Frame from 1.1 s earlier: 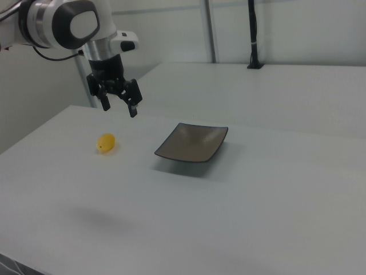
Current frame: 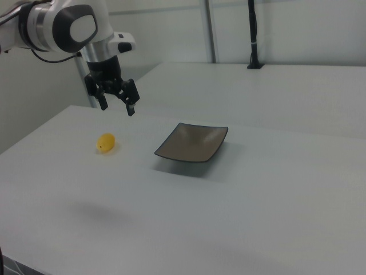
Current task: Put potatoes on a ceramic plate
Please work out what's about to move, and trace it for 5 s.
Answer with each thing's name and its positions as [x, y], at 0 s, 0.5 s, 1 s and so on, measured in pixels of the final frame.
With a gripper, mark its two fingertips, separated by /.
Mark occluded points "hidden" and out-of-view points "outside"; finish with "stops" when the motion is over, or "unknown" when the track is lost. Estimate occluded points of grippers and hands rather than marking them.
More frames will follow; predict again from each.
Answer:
yellow potato: [106, 143] [106, 143] [106, 143] [106, 143] [106, 143] [106, 143] [106, 142] [106, 135] [106, 129] [112, 122] [128, 115]
gripper: [131, 114]/[107, 109] [124, 108]/[101, 103] [109, 96]/[87, 91] [107, 101]/[88, 97] [108, 118]/[90, 113] [110, 130]/[92, 125] [112, 139]/[95, 135] [115, 146]/[99, 143] [114, 145]/[102, 143] [118, 118]/[107, 116] [124, 98]/[110, 96]

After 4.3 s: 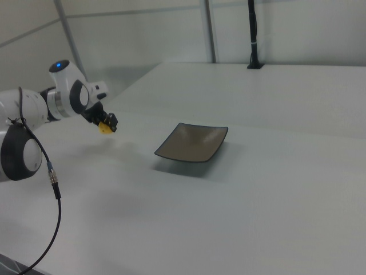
yellow potato: [106, 125] [122, 118] [138, 110] [154, 105] [173, 119] [187, 135] [190, 142] stops
gripper: [115, 130]/[103, 128] [122, 101]/[109, 99] [136, 99]/[120, 98] [166, 110]/[149, 110] [187, 122]/[172, 123] [196, 136]/[181, 136] [201, 144]/[180, 142] [198, 121]/[176, 120] [170, 97]/[145, 96] [137, 105]/[111, 101] [138, 113]/[113, 107]

